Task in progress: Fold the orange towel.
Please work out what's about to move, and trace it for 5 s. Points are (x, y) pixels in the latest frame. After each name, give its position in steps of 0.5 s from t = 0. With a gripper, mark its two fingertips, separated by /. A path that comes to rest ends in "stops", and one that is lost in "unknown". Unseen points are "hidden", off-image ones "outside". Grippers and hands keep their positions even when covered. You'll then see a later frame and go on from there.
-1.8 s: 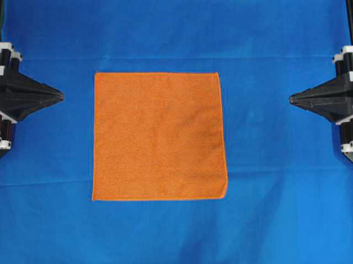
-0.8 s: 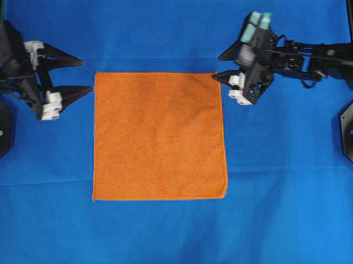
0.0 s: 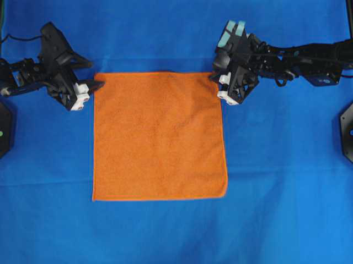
orange towel: (159, 136) (158, 134) (159, 130) (158, 145) (158, 158) (158, 163) stops
robot's left gripper: (91, 65)/(103, 85) (97, 76)/(98, 78) (98, 68)/(99, 70) (96, 104)/(97, 107) (90, 162)/(90, 165) (94, 189)/(93, 192) (95, 184)/(93, 197) (99, 158)/(96, 183) (101, 130)/(102, 153) (100, 127)/(102, 145) (100, 136)/(101, 139)
robot's right gripper: (209, 82)/(217, 62) (213, 78)/(216, 69) (214, 73)/(218, 64) (209, 100)/(212, 90) (213, 156)/(214, 145) (218, 182)/(219, 171) (217, 185)/(217, 170) (216, 172)/(219, 142) (215, 148)/(221, 121) (215, 149)/(222, 123) (216, 141)/(219, 130)

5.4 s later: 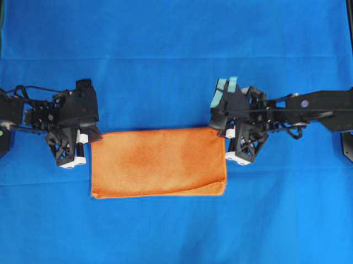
orange towel: (158, 163) (168, 145) (178, 127) (189, 112) (206, 109) (223, 106) (225, 107) (206, 112) (204, 109) (196, 112) (193, 114)
robot's left gripper: (101, 135)/(101, 138) (93, 125)/(93, 128) (95, 126)/(95, 130) (158, 156)/(158, 160) (205, 164)/(205, 168) (244, 168)/(243, 172) (220, 167)/(219, 170) (191, 169)/(190, 172) (191, 164)/(187, 188) (172, 156)/(166, 189) (128, 141)/(121, 176)
robot's right gripper: (217, 138)/(220, 127) (224, 125)/(227, 112) (224, 104)/(228, 91) (223, 40)/(229, 29) (203, 21)/(209, 9) (229, 27)/(235, 14) (206, 41)/(211, 30) (188, 45)/(192, 33) (184, 52)/(193, 24) (189, 52)/(200, 21) (215, 69)/(227, 38)

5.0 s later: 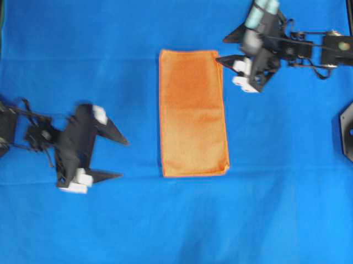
orange towel: (193, 114) (193, 114) (193, 114) (193, 114) (193, 114) (192, 109) (191, 108) (190, 108) (191, 118) (191, 127) (191, 135)
robot's left gripper: (129, 141)/(122, 176) (92, 102)/(88, 139) (96, 93)/(95, 130) (138, 53)/(147, 84) (160, 42)/(171, 67) (172, 52)/(174, 57) (161, 56)/(163, 59) (163, 49)/(164, 53) (164, 68)/(165, 72) (155, 135)/(155, 139) (159, 154)/(158, 159)
robot's right gripper: (215, 68)/(226, 36) (242, 112)/(245, 77) (232, 102)/(237, 69) (218, 59)/(231, 32) (211, 66)/(223, 42) (216, 62)/(221, 53) (215, 58)/(219, 50) (214, 52)/(219, 43) (215, 72)/(220, 62) (217, 133)/(219, 121) (220, 155)/(222, 144)

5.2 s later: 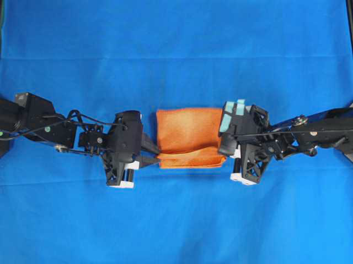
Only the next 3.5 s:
robot's left gripper: (161, 153)/(160, 161) (161, 147)/(158, 168) (138, 134)/(135, 157) (84, 114)/(80, 140) (53, 100)/(51, 125) stops
robot's right gripper: (219, 156)/(222, 145) (216, 165)/(221, 136) (227, 147)/(233, 114) (267, 124)/(272, 87) (296, 124)/(299, 89) stops

